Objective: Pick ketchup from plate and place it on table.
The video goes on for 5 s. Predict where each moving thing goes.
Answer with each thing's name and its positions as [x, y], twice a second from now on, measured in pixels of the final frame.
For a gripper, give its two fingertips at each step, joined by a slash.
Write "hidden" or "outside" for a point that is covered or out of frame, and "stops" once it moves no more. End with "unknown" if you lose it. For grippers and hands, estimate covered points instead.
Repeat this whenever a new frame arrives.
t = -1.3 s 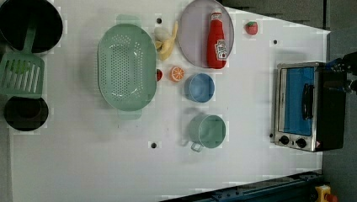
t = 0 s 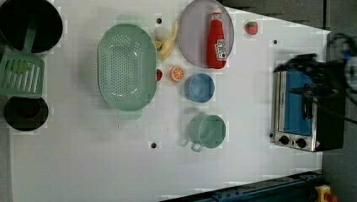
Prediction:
red ketchup bottle: [216, 40] [216, 40] [216, 40] [217, 39] [218, 39] [219, 40] [229, 42] [271, 46] [302, 66] [273, 96] [246, 114]
black robot gripper: [273, 70]/[290, 90] [249, 65]/[265, 79] [224, 60]/[240, 67] [213, 50]/[227, 56] [208, 41]/[221, 45] [209, 40]/[219, 43] [220, 41]/[227, 44] [260, 43]/[267, 48] [291, 62]/[296, 67] [263, 93]/[269, 96] [239, 112]/[248, 115]

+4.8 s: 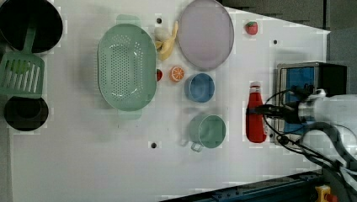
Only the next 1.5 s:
red ketchup bottle: [256, 114] [233, 114] stops
black robot gripper: [246, 111]/[252, 113] [231, 112]/[244, 117] [249, 102]/[265, 112] [307, 95]/[321, 115]

